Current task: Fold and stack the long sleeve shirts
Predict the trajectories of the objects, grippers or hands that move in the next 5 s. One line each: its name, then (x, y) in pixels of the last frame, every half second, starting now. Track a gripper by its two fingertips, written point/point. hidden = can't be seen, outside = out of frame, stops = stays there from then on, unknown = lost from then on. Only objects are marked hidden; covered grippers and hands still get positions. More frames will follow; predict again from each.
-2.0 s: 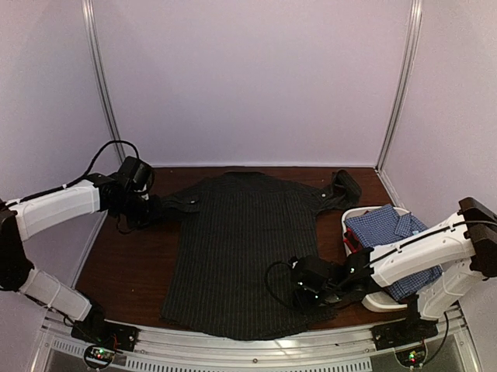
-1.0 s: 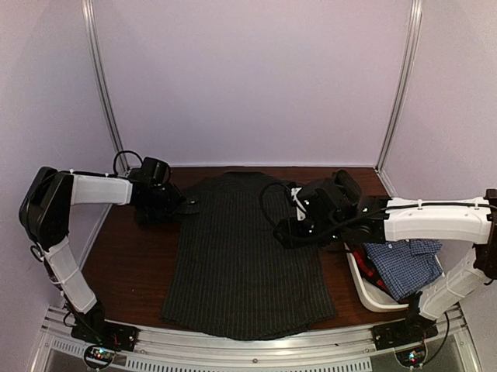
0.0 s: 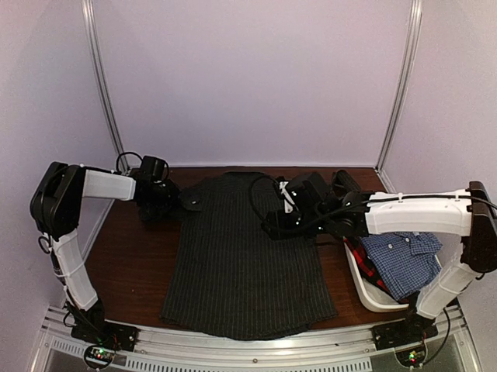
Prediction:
robot's left gripper: (182, 201)/(182, 201) (186, 192)/(186, 192) (199, 195)/(199, 194) (209, 185)/(209, 185) (213, 185)/(213, 185) (214, 185)/(214, 185) (215, 189)/(215, 189) (214, 206)/(214, 206) (206, 223)/(213, 214) (179, 265)/(190, 261) (162, 293)/(175, 291)
robot's right gripper: (262, 226)/(278, 224) (227, 210)/(245, 210) (211, 205)/(229, 213) (218, 189)/(228, 207) (224, 187)/(227, 210) (225, 192)/(226, 217) (223, 187)/(222, 208) (231, 201)/(231, 202) (243, 185)/(243, 186) (280, 166)/(280, 166) (290, 161)/(290, 161)

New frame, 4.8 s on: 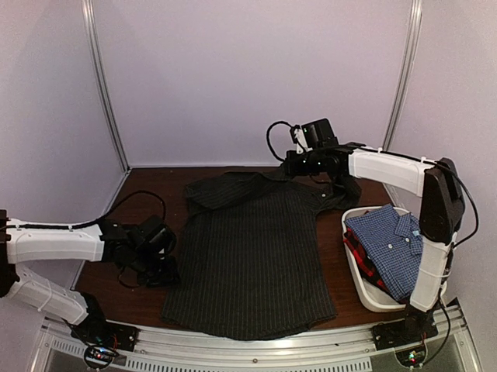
dark pinstriped long sleeve shirt: (255, 252) (255, 251) (255, 250) (259, 246) (268, 244) (272, 245) (271, 249) (270, 251) stops
robot's left gripper: (167, 283)/(179, 281) (157, 304)/(168, 303) (160, 313)/(166, 313) (183, 300)/(183, 300) (225, 291)/(225, 291) (240, 306)/(240, 306) (231, 313)/(242, 320) (222, 255)/(233, 256) (225, 222)/(233, 220) (229, 231)/(239, 227) (241, 241)/(252, 238)
robot's right gripper: (287, 165)/(287, 165) (291, 156)/(292, 157) (293, 152)/(293, 152) (300, 139)/(300, 139) (329, 127)/(329, 127) (332, 135)/(332, 135) (326, 151)/(326, 151) (310, 170)/(311, 170) (276, 194)/(277, 194) (262, 227)/(274, 229) (278, 235)/(297, 231)

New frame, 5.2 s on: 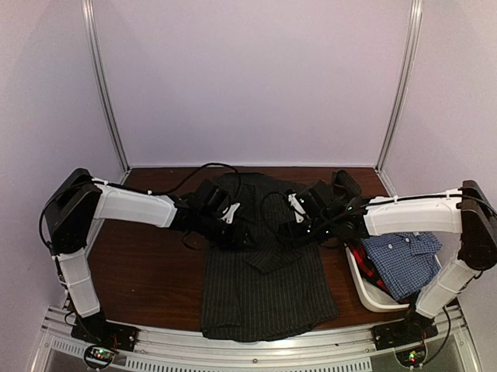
robot's left gripper: (245, 248)/(256, 246) (242, 263)/(255, 261) (254, 259)/(258, 258) (255, 217)/(255, 217) (226, 194)/(227, 194) (217, 242)/(217, 242) (214, 235)/(214, 235) (210, 271)/(211, 271) (202, 284)/(211, 289) (207, 286)/(216, 288) (208, 295)/(216, 296)
robot's right gripper: (277, 237)/(296, 231) (263, 233)/(278, 227) (265, 237)/(272, 233) (271, 214)/(271, 214) (250, 210)/(250, 210) (245, 236)/(246, 236) (237, 249)/(238, 248) (237, 279)/(238, 278) (236, 301)/(241, 296) (236, 298)/(243, 291) (242, 283)/(249, 278)

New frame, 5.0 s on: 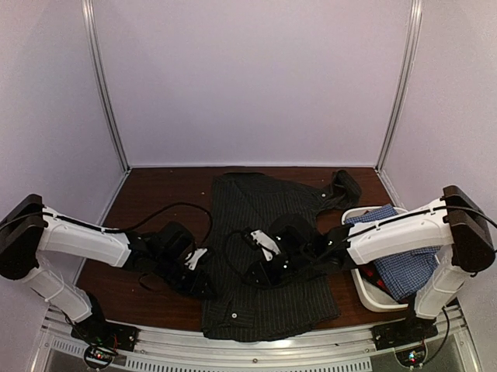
dark pinstriped long sleeve shirt: (269, 253) (269, 253) (269, 253) (264, 252) (252, 250) (240, 248) stops
robot's left gripper: (208, 295)/(216, 296) (200, 263)/(209, 262) (206, 242)/(215, 240) (209, 238)/(209, 238) (186, 229)/(188, 228) (182, 209)/(193, 207) (200, 212)/(211, 212) (197, 219)/(207, 218) (195, 222)/(206, 221) (196, 221)/(207, 220) (198, 218)/(208, 216)
robot's right gripper: (242, 281)/(250, 277) (264, 258)/(272, 257) (285, 242)/(294, 242) (292, 241)/(302, 241) (295, 241)/(306, 240) (320, 197)/(338, 202) (334, 180)/(356, 187) (325, 168)/(346, 173) (313, 173)/(331, 177) (307, 187)/(322, 191) (315, 183)/(316, 184)

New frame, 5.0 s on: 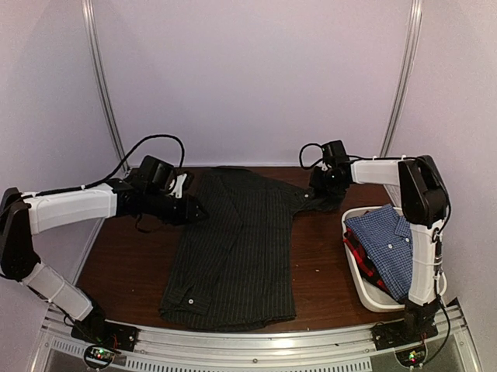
robot's left gripper: (199, 218)/(209, 216) (209, 212)/(218, 209) (220, 211)/(228, 206) (225, 214)/(232, 203) (230, 209)/(234, 196) (235, 210)/(237, 196) (240, 202)/(239, 190) (238, 195)/(238, 195) (212, 182)/(212, 182) (191, 190)/(191, 190) (189, 186)/(189, 186)
robot's right gripper: (315, 183)/(316, 184) (300, 167)/(300, 167) (261, 164)/(261, 164) (245, 170)/(245, 170) (244, 169)/(244, 169) (244, 166)/(244, 166) (245, 166)/(245, 166) (256, 177)/(256, 177) (272, 195)/(281, 198) (288, 229)/(301, 230) (274, 261)/(285, 259)

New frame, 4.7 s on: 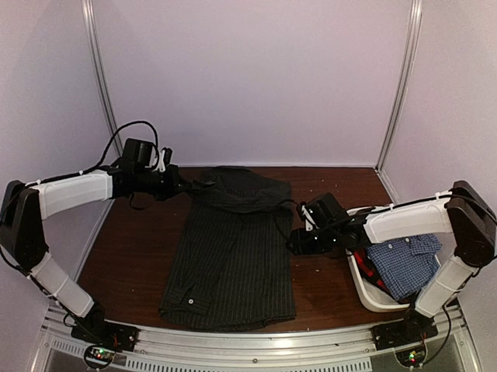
dark pinstriped long sleeve shirt: (233, 250) (233, 250) (236, 250) (238, 249) (241, 248) (239, 246) (237, 244) (234, 242) (229, 241) (224, 239) (223, 238)
robot's left gripper: (190, 186)/(190, 186) (190, 184)/(190, 184) (196, 179)/(196, 179) (200, 175)/(200, 175) (203, 172)/(203, 172) (205, 165)/(205, 165) (208, 139)/(208, 139) (189, 116)/(189, 116) (174, 115)/(174, 115) (174, 101)/(174, 101) (172, 103)/(172, 103)
robot's right gripper: (286, 246)/(299, 246) (268, 268)/(278, 266) (274, 263)/(284, 261) (293, 266)/(306, 263) (304, 295)/(317, 292) (303, 300)/(310, 300) (308, 292)/(308, 292) (279, 285)/(279, 285) (255, 301)/(255, 301) (246, 300)/(246, 300) (244, 303)/(244, 303)

